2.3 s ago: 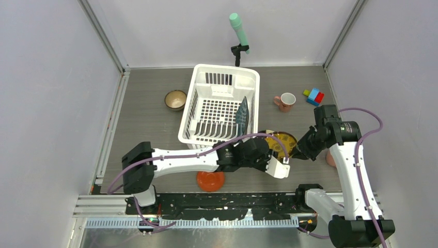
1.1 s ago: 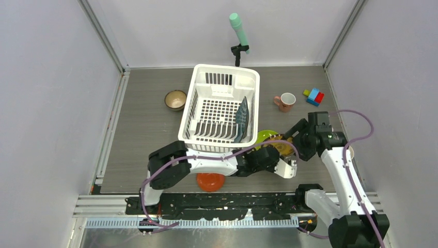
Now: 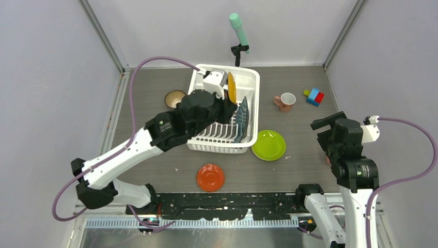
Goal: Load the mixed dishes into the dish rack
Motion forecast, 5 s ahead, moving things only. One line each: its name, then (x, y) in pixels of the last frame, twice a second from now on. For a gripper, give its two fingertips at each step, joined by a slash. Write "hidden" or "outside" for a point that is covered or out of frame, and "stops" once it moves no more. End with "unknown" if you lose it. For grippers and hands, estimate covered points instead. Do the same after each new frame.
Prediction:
yellow patterned plate: (231, 89) hidden (237, 118) (236, 124) (236, 125) (236, 125) (236, 125) (236, 125) hidden (236, 125) (236, 125)
lime green plate: (268, 145) (268, 145) (268, 145) (268, 145) (268, 145) (268, 145) (270, 144) (272, 143) (276, 144) (279, 140) (282, 141)
robot's left gripper: (236, 106)/(237, 106) (234, 113)/(235, 114) (239, 124)/(240, 124) (237, 129)/(240, 129) (228, 129)/(241, 131) (224, 120)/(239, 126) (223, 128)/(236, 137) (227, 131)/(238, 140) (242, 143)/(251, 159) (270, 137)/(273, 158) (277, 153)/(276, 159)
robot's right gripper: (316, 121)/(326, 140) (312, 125)/(323, 143) (305, 128)/(316, 146) (301, 128)/(312, 145) (287, 142)/(297, 154) (283, 146)/(289, 154) (280, 149)/(285, 154) (285, 148)/(286, 148) (291, 149)/(291, 149) stops

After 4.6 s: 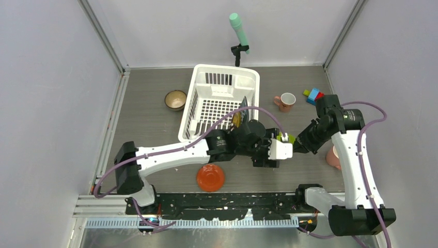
lime green plate: (280, 140) (282, 141) (282, 148) (244, 120) (218, 109) (221, 117) (227, 126) (231, 126) (231, 125) (231, 126) (230, 131)
robot's left gripper: (274, 142)/(274, 161) (278, 153)/(277, 154) (281, 163)/(281, 164) (247, 125)/(248, 126) (214, 104)/(215, 104) (225, 109)/(226, 109) (228, 117)/(229, 117) (219, 123)/(238, 120) (181, 118)/(202, 118) (180, 132)/(188, 132) (175, 142)/(191, 143)
robot's right gripper: (292, 149)/(293, 150) (292, 149)/(292, 150) (302, 127)/(316, 144) (313, 126)/(325, 142) (307, 130)/(319, 145) (304, 131)/(316, 146) (301, 131)/(314, 146) (296, 132)/(311, 147) (281, 131)/(296, 143) (282, 129)/(295, 141) (280, 128)/(293, 140)

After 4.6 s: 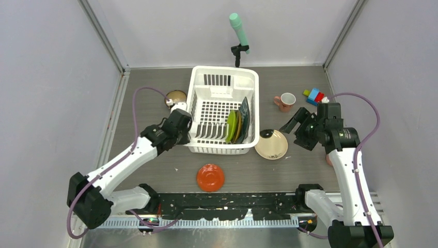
brown bowl: (175, 100) (175, 100) (175, 100) (175, 100) (175, 101) (167, 83) (216, 87) (223, 86) (226, 88) (226, 91) (225, 94)
robot's left gripper: (181, 136)/(185, 136) (174, 142)/(194, 143) (157, 109)/(173, 101) (160, 116)/(171, 104) (168, 108)/(169, 107) (157, 93)/(158, 92) (210, 95)/(210, 94) (219, 93)/(219, 92) (223, 95)/(223, 95) (222, 98)/(222, 97) (220, 100)/(221, 99)
robot's right gripper: (281, 129)/(295, 141) (279, 128)/(292, 139) (276, 123)/(290, 133) (275, 117)/(287, 128) (276, 117)/(287, 128) (276, 108)/(288, 118) (242, 95)/(253, 101) (228, 87)/(239, 92) (227, 87)/(236, 91) (224, 91)/(236, 95) (223, 93)/(235, 98)

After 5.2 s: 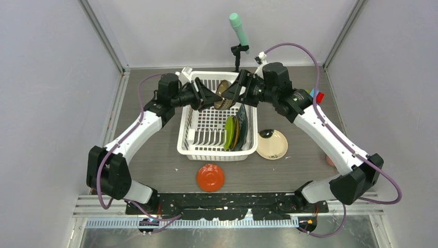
brown bowl: (225, 95) (224, 97) (220, 101) (214, 109) (209, 115) (213, 118) (218, 119) (219, 118) (225, 115) (236, 109) (237, 110)
robot's left gripper: (217, 102)/(221, 98) (186, 99)/(199, 93) (173, 120)/(187, 115) (177, 131)/(188, 128) (171, 132)/(181, 128) (171, 134)/(181, 130) (173, 136)/(183, 132) (176, 137)/(184, 134) (179, 137)/(185, 134) (180, 136)/(185, 134) (184, 139)/(187, 138)
robot's right gripper: (223, 94)/(236, 98) (223, 94)/(238, 96) (211, 103)/(226, 99) (210, 113)/(222, 104) (211, 117)/(221, 106) (208, 125)/(221, 112) (208, 112)/(220, 105) (205, 112)/(205, 112) (218, 116)/(218, 116) (227, 109)/(228, 109) (217, 102)/(223, 101)

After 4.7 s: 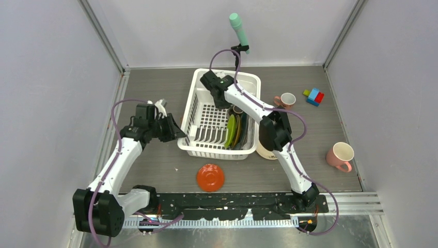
small pink mug: (285, 102) (285, 102) (285, 102) (285, 102) (285, 102) (285, 101) (281, 74) (242, 86) (235, 92) (234, 96) (233, 100)
robot's left gripper: (182, 136)/(185, 135) (185, 140)/(187, 139) (177, 141)/(189, 137) (170, 138)/(187, 133) (169, 136)/(186, 131) (170, 134)/(186, 130) (194, 125)/(202, 116) (230, 117)/(233, 105) (236, 108)/(235, 95) (239, 109)/(239, 101) (240, 110)/(239, 108)
robot's right gripper: (225, 108)/(226, 107) (216, 91)/(227, 89) (267, 76)/(286, 81) (293, 91)/(308, 100) (291, 96)/(302, 103) (292, 104)/(293, 105) (291, 77)/(292, 78) (248, 85)/(249, 85) (241, 90)/(242, 89) (240, 93)/(241, 92) (240, 96)/(241, 95)

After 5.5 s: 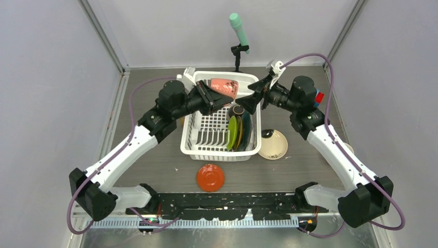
robot's left gripper: (230, 101)/(231, 99) (222, 101)/(224, 101) (222, 99)/(225, 100) (219, 100)/(221, 101) (219, 99)/(221, 99) (215, 95)/(225, 99) (213, 93)/(223, 97) (206, 86)/(215, 90) (207, 86)/(217, 91) (206, 80)/(222, 84) (188, 110)/(206, 106)
robot's right gripper: (236, 99)/(248, 86) (253, 84)/(271, 80) (266, 78)/(284, 79) (265, 81)/(282, 82) (265, 81)/(282, 82) (264, 82)/(281, 82) (263, 83)/(279, 83) (262, 83)/(278, 84) (262, 82)/(278, 83) (282, 83)/(300, 95) (298, 106)/(315, 123)

